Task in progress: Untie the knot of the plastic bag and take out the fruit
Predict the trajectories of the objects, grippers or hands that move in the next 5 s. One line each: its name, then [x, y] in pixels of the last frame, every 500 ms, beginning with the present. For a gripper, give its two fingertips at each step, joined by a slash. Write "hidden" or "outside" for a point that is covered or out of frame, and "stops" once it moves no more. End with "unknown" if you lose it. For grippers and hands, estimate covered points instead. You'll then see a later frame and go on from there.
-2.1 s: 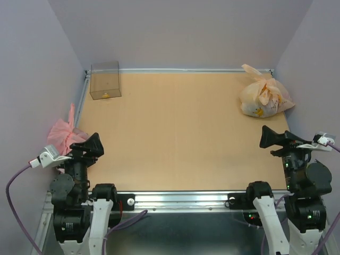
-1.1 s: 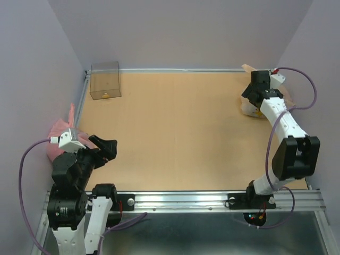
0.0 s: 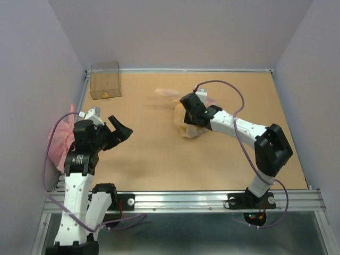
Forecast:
peach plastic bag with banana print: [193, 115] [181, 123] [178, 124] [179, 125] [177, 124] [174, 122] [174, 124] [173, 122] [171, 117] [169, 125] [171, 127]
robot's left gripper: [118, 138]/[131, 130] [133, 129]/[146, 123] [151, 125]/[165, 122] [161, 127]/[174, 124] [161, 122]/[161, 122] [140, 114]/[140, 114] [146, 112]/[146, 112] [138, 110]/[138, 110] [142, 99]/[142, 99] [149, 117]/[161, 111] [152, 116]/[164, 108]
robot's right gripper: [190, 117]/[190, 117] [157, 131]/[173, 128] [181, 92]/[197, 90] [171, 110]/[183, 107] [190, 117]/[190, 117] [207, 112]/[213, 114] [172, 106]/[183, 99] [185, 106]/[185, 106] [211, 108]/[211, 108] [198, 130]/[198, 130] [198, 132]/[198, 132]

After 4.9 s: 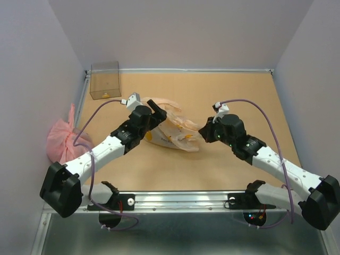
peach plastic bag with banana print: [171, 126] [170, 130] [165, 119] [168, 133] [171, 138] [174, 143] [174, 143] [174, 143] [172, 138] [170, 132] [169, 134]
robot's left gripper: [153, 120]/[165, 112] [152, 116]/[155, 113] [150, 100]/[150, 100] [158, 105]/[158, 105] [156, 112]/[156, 112] [156, 121]/[156, 121] [149, 131]/[157, 130] [153, 137]/[153, 137] [151, 132]/[151, 132] [148, 123]/[148, 123] [149, 124]/[149, 124]
robot's right gripper: [197, 132]/[197, 132] [200, 136]/[200, 136] [202, 137]/[204, 137] [183, 105]/[197, 101] [166, 118]/[177, 115] [161, 127]/[171, 125] [159, 133]/[169, 131] [160, 141]/[169, 138] [177, 127]/[177, 127] [192, 107]/[195, 107] [160, 124]/[168, 122]

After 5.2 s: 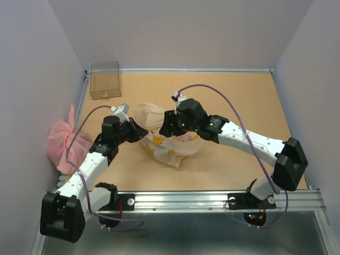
peach plastic bag with banana print: [168, 136] [168, 138] [167, 136] [172, 126] [177, 122] [181, 122] [182, 124] [181, 126] stops
yellow-orange mango: hidden hidden hidden hidden hidden [183, 116] hidden hidden [184, 125] stops
small dark fruit: hidden hidden [154, 131] hidden hidden hidden hidden [166, 122] [166, 123] [166, 124] hidden
robot's left gripper: [148, 131]/[148, 131] [147, 136]/[147, 136] [143, 133]/[143, 133] [135, 127]/[135, 127] [147, 108]/[147, 108] [151, 116]/[151, 116] [150, 119]/[150, 119] [149, 124]/[149, 124] [150, 121]/[150, 121] [143, 113]/[155, 111] [164, 102]/[179, 111]
robot's right gripper: [160, 131]/[168, 129] [153, 137]/[164, 135] [165, 128]/[167, 127] [210, 106]/[210, 106] [192, 91]/[204, 92] [177, 128]/[186, 126] [184, 139]/[195, 137] [176, 112]/[191, 110] [202, 154]/[204, 154] [197, 153]/[206, 153] [188, 125]/[207, 125]

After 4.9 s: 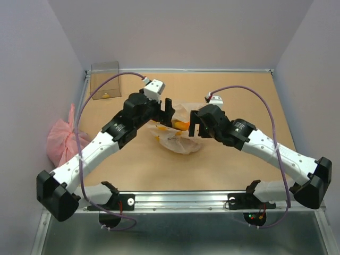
peach plastic bag with banana print: [180, 127] [182, 130] [186, 134] [182, 132] [181, 130] [178, 127] [177, 126] [176, 125] [176, 125] stops
bright red round fruit: hidden hidden [194, 140] [194, 140] [192, 137] [190, 135] [186, 133] [184, 131] [183, 130] stops
yellow-orange mango: [182, 125] [182, 127] [188, 129] [188, 130] [186, 127] [183, 124] [180, 123] [179, 121] stops
robot's left gripper: [158, 103]/[174, 109] [167, 104]/[181, 113] [168, 107]/[168, 107] [163, 106]/[168, 104] [171, 102]/[183, 103] [171, 132]/[178, 133] [165, 145]/[169, 145] [163, 141]/[166, 140] [160, 126]/[172, 124] [169, 117]/[182, 117] [157, 142]/[171, 137]
robot's right gripper: [190, 128]/[208, 128] [193, 133]/[208, 134] [208, 152]/[208, 152] [204, 154]/[204, 154] [201, 150]/[201, 150] [200, 147]/[200, 147] [196, 145]/[196, 145] [193, 143]/[193, 143] stops

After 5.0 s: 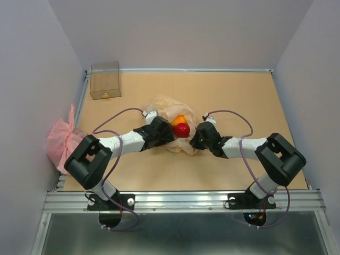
dark red apple: hidden [166, 130] [166, 130] [168, 129] [172, 117] [123, 73] [106, 79] [108, 73] hidden [108, 70] [108, 70]
bright red round fruit: [182, 130] [182, 130] [182, 130] [183, 130] [189, 127] [189, 127] [188, 126] [188, 126] [188, 126] [190, 128] [190, 129]
robot's left gripper: [157, 142]/[171, 137] [161, 129]/[173, 119] [159, 132]/[171, 123] [161, 130]/[172, 121] [164, 116]/[177, 112] [111, 66]/[122, 57] [100, 86]/[105, 75] [100, 80]/[106, 67] [141, 76]/[155, 70] [178, 117]/[194, 120] [185, 121]/[199, 130]
robot's right gripper: [191, 142]/[191, 142] [191, 142]/[191, 142] [192, 143]/[192, 143] [192, 143]/[192, 143] [202, 138]/[202, 138] [202, 138]/[202, 138] [199, 134]/[199, 134] [200, 134]/[200, 134] [202, 134]/[202, 134] [202, 139]/[202, 139] [201, 140]/[201, 140]

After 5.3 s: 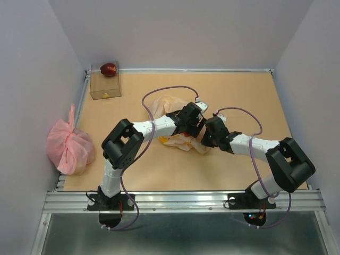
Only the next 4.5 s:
bright red round fruit: [190, 129] [168, 98] [131, 78] [110, 77] [111, 78] stops
yellow-orange mango: hidden [183, 120] [183, 120] [183, 120] [184, 119] [184, 119] [184, 119] [184, 119] [185, 120] [179, 112]
robot's left gripper: [186, 125]/[197, 132] [179, 106]/[192, 112] [118, 78]/[130, 71] [106, 80]/[114, 70] [104, 79]/[112, 67] [126, 81]/[140, 75] [178, 110]/[190, 118] [185, 115]/[193, 125] [184, 116]/[191, 124] [183, 109]/[191, 117]

